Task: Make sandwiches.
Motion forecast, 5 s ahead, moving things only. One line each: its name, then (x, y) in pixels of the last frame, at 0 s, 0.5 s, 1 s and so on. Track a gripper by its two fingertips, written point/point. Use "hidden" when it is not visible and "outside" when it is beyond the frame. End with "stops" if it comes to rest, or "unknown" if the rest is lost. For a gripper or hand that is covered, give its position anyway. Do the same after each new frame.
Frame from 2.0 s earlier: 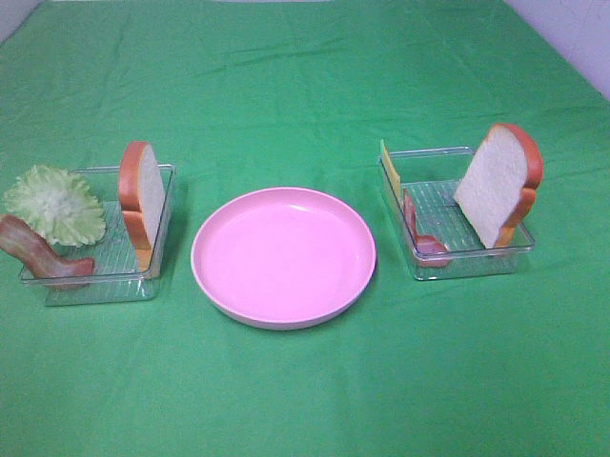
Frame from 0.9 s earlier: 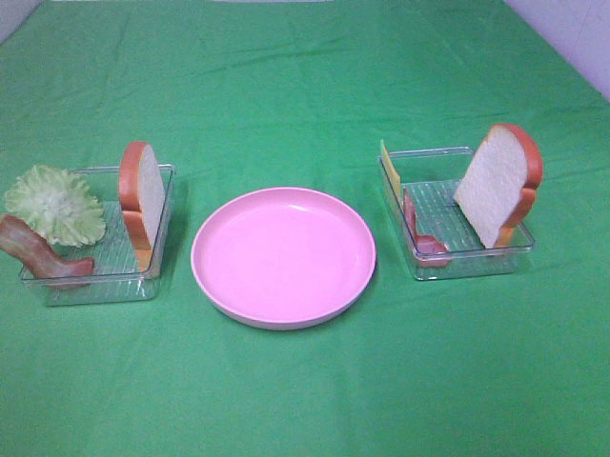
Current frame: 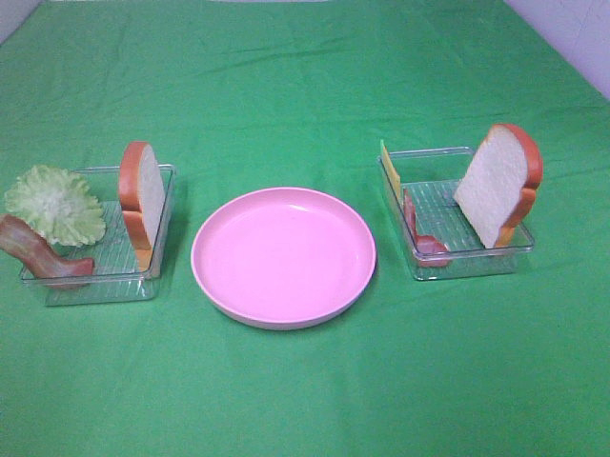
white bread slice: (142, 204) (142, 204) (142, 204) (142, 204) (142, 204) (141, 202) (133, 169) (124, 135) (202, 157) (269, 185) (299, 208)
left gripper: outside outside outside (5, 177)/(87, 170) (76, 184)/(169, 176) (109, 194)/(152, 195) (97, 154)/(135, 157) (85, 113)/(117, 120) (156, 140)/(187, 140) (219, 171)/(250, 168) (254, 196)/(285, 195)

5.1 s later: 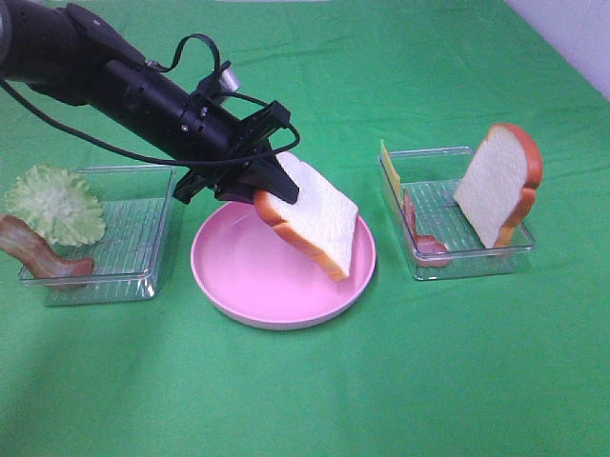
white bread slice: (307, 214) (304, 223) (301, 231) (297, 238) (287, 248) (279, 256) stops
left gripper: (264, 203)/(295, 202) (261, 209)/(292, 210) (259, 214)/(290, 217) (253, 223)/(290, 223) (236, 230)/(287, 225) (211, 209)/(268, 209) (103, 147)/(174, 154) (17, 122)/(90, 130) (0, 175)/(60, 177) (6, 205)/(58, 209) (24, 199)/(47, 204)

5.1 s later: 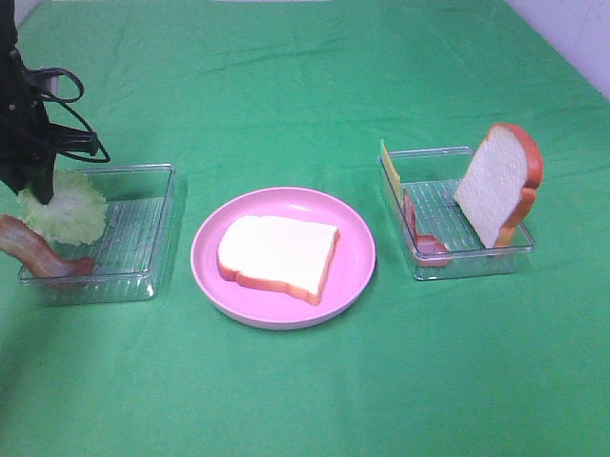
green lettuce leaf: (61, 208) (60, 203) (111, 178) (235, 165) (312, 209) (289, 238) (281, 241) stops
left gripper: (27, 198)/(46, 204) (39, 183)/(50, 187) (99, 156)/(109, 160) (223, 146)/(232, 150) (299, 190)/(307, 194) (250, 212)/(283, 216) (179, 173)/(243, 179) (112, 154)/(174, 160) (61, 193)/(111, 198) (10, 233)/(48, 236) (0, 245)/(45, 250)

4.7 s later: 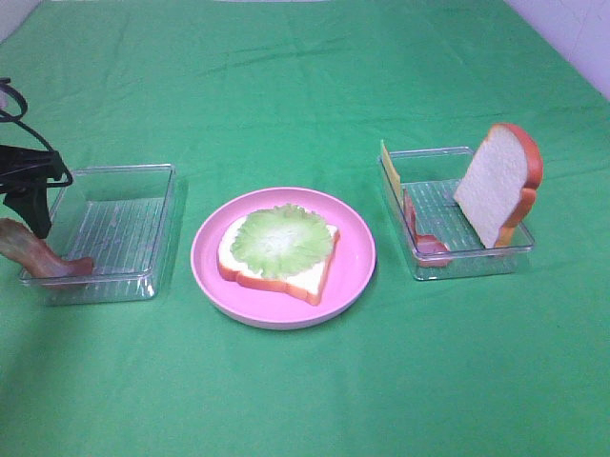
reddish-brown bacon strip: (41, 257) (42, 258) (45, 260) (51, 226) (165, 158) (281, 181) (285, 217) (264, 229) (258, 235) stops
left gripper: (0, 236)/(43, 238) (2, 247)/(42, 252) (13, 247)/(24, 249) (35, 209)/(45, 213) (155, 149)/(164, 150) (271, 173)/(279, 172) (267, 210)/(275, 210) (232, 226)/(261, 225) (183, 198)/(219, 203) (143, 166)/(177, 178) outside

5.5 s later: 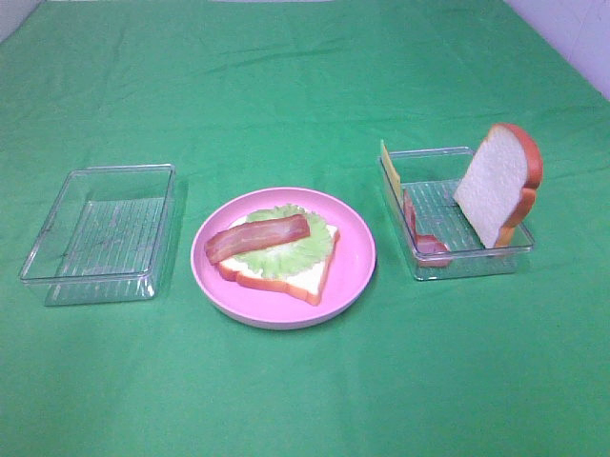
right gripper: outside outside outside outside outside (588, 114)/(608, 142) (522, 85)/(583, 108) (421, 159)/(487, 160) (391, 205)/(443, 201) (398, 215)/(422, 213) (408, 216)/(417, 213)

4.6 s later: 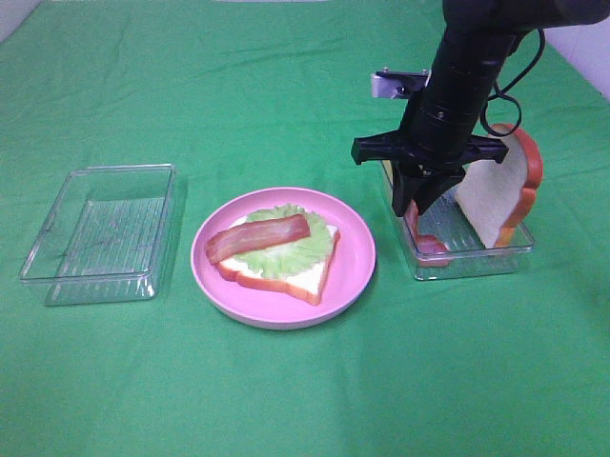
pink bacon strip: (421, 235) (426, 230) (419, 158) (283, 148) (225, 205) (232, 235) (261, 244) stops
right gripper: (399, 216)/(418, 214) (409, 211)/(417, 208) (417, 135)/(427, 130) (281, 118)/(294, 114) (226, 181)/(237, 179) (249, 217)/(260, 214) (280, 224)/(322, 223) (329, 189)/(381, 182) (340, 184)/(390, 177) (352, 178)/(399, 173) (360, 174)/(405, 170)

